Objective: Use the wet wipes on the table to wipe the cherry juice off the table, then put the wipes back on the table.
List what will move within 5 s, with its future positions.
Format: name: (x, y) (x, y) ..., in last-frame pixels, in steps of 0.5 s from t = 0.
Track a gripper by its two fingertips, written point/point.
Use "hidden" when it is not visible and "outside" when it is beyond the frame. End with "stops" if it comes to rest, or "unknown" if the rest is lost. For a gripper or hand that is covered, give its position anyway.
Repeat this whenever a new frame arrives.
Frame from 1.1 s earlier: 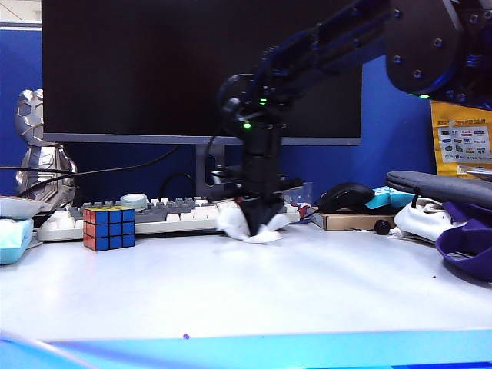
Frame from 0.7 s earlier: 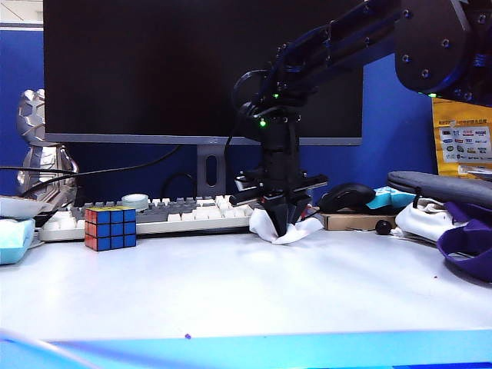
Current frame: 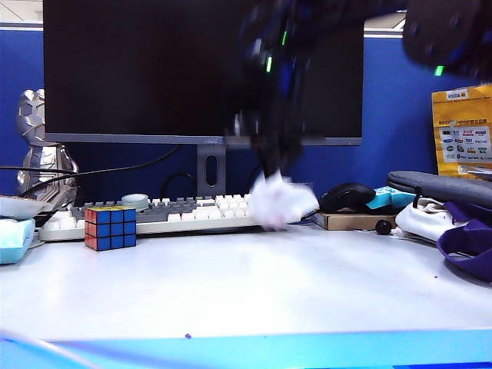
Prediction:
white wet wipe: (282, 201) (287, 94) (302, 46) (312, 110) (316, 198) (310, 248) (309, 256) stops
robot's right gripper: (270, 196)/(271, 196) (274, 75)/(275, 75) (294, 12)/(296, 12) (298, 84)/(299, 85) (305, 184)/(307, 184) (298, 168)/(314, 168) (320, 50)/(322, 50) outside outside (482, 37)/(484, 37) outside

